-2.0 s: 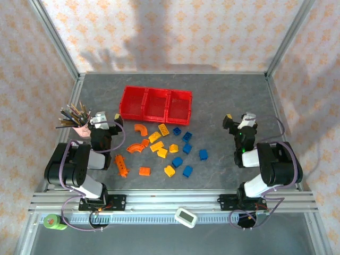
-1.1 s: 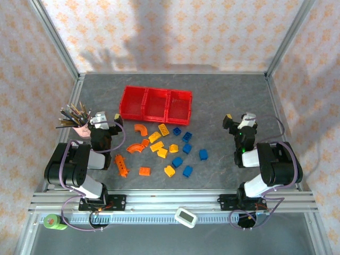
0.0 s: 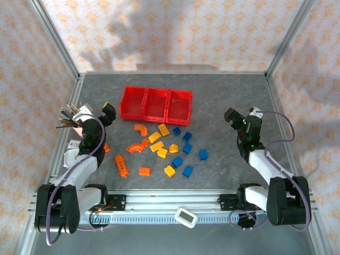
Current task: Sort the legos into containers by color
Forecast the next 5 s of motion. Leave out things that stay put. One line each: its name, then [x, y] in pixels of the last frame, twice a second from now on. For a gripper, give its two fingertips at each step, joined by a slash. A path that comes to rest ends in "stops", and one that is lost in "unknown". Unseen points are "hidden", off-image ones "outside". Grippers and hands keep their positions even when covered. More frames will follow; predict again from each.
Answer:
orange rectangular brick: [105, 148] [105, 148] hidden hidden hidden hidden hidden hidden hidden hidden [135, 105]
robot's left gripper: [91, 113]/[106, 104] [97, 126]/[112, 115] [100, 145]/[116, 134] [98, 150]/[114, 139] [102, 149]/[115, 140] [106, 147]/[114, 141] [108, 146]/[112, 143] [117, 126]/[121, 123] [128, 105]/[132, 103] [127, 102]/[136, 99] [125, 106]/[135, 102]
robot's right gripper: [231, 110]/[245, 119] [218, 117]/[232, 125] [196, 129]/[211, 132] [189, 132]/[205, 135] [188, 132]/[204, 135] [187, 131]/[202, 134] [186, 130]/[201, 133] [186, 124]/[202, 128] [177, 121]/[192, 123] [176, 120]/[190, 122] [176, 124]/[191, 124]

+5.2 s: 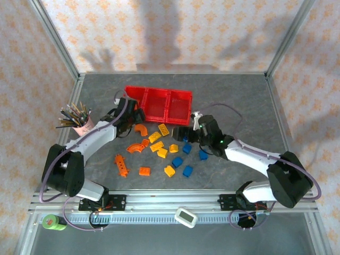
orange curved brick: [141, 129] hidden hidden hidden hidden hidden hidden hidden [134, 101] stops
robot's left gripper: [129, 118]/[140, 114] [133, 134]/[147, 129] [136, 135]/[147, 131] [137, 134]/[143, 132] [136, 133]/[141, 131] [131, 111]/[136, 109] [129, 100]/[134, 99] [130, 99]/[138, 95] [126, 112]/[136, 108] [132, 131]/[145, 128] [137, 139]/[148, 138]
robot's right gripper: [174, 131]/[188, 131] [168, 137]/[182, 136] [170, 137]/[184, 136] [170, 137]/[184, 135] [169, 136]/[184, 134] [167, 126]/[182, 125] [166, 124]/[181, 123] [165, 121]/[180, 121] [163, 127]/[179, 126] [158, 141]/[174, 139] [159, 143]/[175, 141]

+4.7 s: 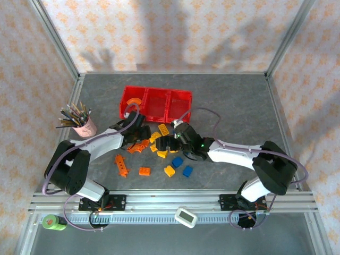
small orange brick: [146, 142] hidden hidden hidden hidden hidden hidden [138, 100] stops
robot's left gripper: [134, 135]/[146, 132] [139, 140]/[149, 140] [142, 141]/[151, 141] [142, 141]/[148, 142] [139, 129]/[144, 129] [130, 100]/[135, 98] [129, 97]/[138, 94] [124, 119]/[135, 115] [121, 143]/[135, 138] [125, 150]/[137, 144] [129, 148]/[140, 142]
robot's right gripper: [158, 142]/[174, 139] [159, 143]/[175, 141] [159, 143]/[175, 141] [159, 143]/[175, 141] [157, 137]/[173, 135] [161, 125]/[177, 125] [161, 127]/[178, 126] [159, 135]/[176, 133] [157, 149]/[172, 145] stops

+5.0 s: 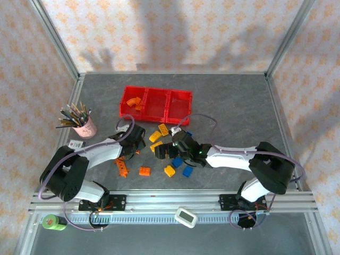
orange curved brick: [133, 147] [134, 147] hidden hidden hidden [135, 104] stops
long orange chassis piece: [122, 166] [122, 166] [122, 166] [122, 166] [122, 166] [122, 166] [122, 166] [122, 166] [123, 166] [125, 165] [127, 159]
robot's left gripper: [129, 147]/[140, 142] [130, 145]/[138, 142] [131, 143]/[137, 140] [126, 110]/[132, 107] [126, 96]/[134, 92] [123, 101]/[134, 96] [117, 135]/[131, 129] [115, 156]/[129, 149] [116, 166]/[127, 159] [122, 166]/[130, 162] [124, 163]/[128, 160]
robot's right gripper: [157, 149]/[173, 145] [157, 149]/[173, 145] [156, 148]/[172, 144] [159, 129]/[176, 127] [159, 126]/[176, 125] [158, 128]/[175, 126] [154, 147]/[170, 142] [150, 155]/[165, 150] stops

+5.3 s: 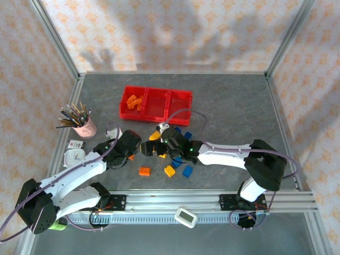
long orange chassis piece: [127, 151] hidden [136, 100] hidden hidden [133, 104] [133, 104] [133, 104] [133, 104] [133, 104] hidden
robot's left gripper: [124, 148]/[129, 146] [124, 106]/[128, 105] [129, 92]/[136, 90] [127, 95]/[137, 94] [133, 121]/[145, 119] [133, 152]/[148, 150] [137, 167]/[153, 166] [140, 170]/[151, 170] [140, 162]/[148, 161] [128, 116]/[136, 113] [127, 96]/[134, 93]
robot's right gripper: [143, 146]/[159, 142] [157, 126]/[174, 126] [161, 123]/[177, 122] [162, 125]/[179, 124] [159, 134]/[176, 130] [157, 157]/[173, 150] [162, 158]/[178, 153] [163, 157]/[179, 152] [163, 154]/[179, 149] [165, 128]/[181, 127] [168, 126]/[184, 126]

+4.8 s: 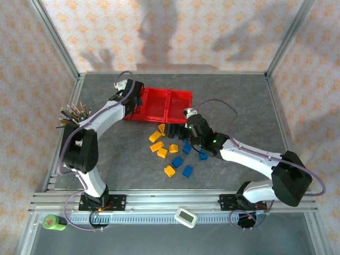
yellow rectangular brick: [164, 130] [164, 130] [164, 130] [164, 130] [164, 130] [164, 130] [162, 131] [160, 132] [159, 113] [156, 107] [158, 105]
robot's left gripper: [126, 102]/[133, 99] [127, 97]/[137, 93] [127, 105]/[139, 100] [148, 122]/[161, 120] [155, 127]/[168, 126] [158, 126]/[168, 126] [159, 128]/[166, 127] [159, 128]/[164, 128] [155, 107]/[160, 106] [151, 98]/[159, 97] [147, 101]/[157, 100]
robot's right gripper: [167, 126]/[183, 126] [167, 126]/[184, 126] [169, 127]/[186, 127] [177, 137]/[193, 138] [181, 139]/[197, 140] [181, 138]/[197, 140] [181, 138]/[197, 140] [181, 139]/[197, 140] [177, 131]/[192, 132] [172, 126]/[188, 127] [171, 124]/[186, 126]

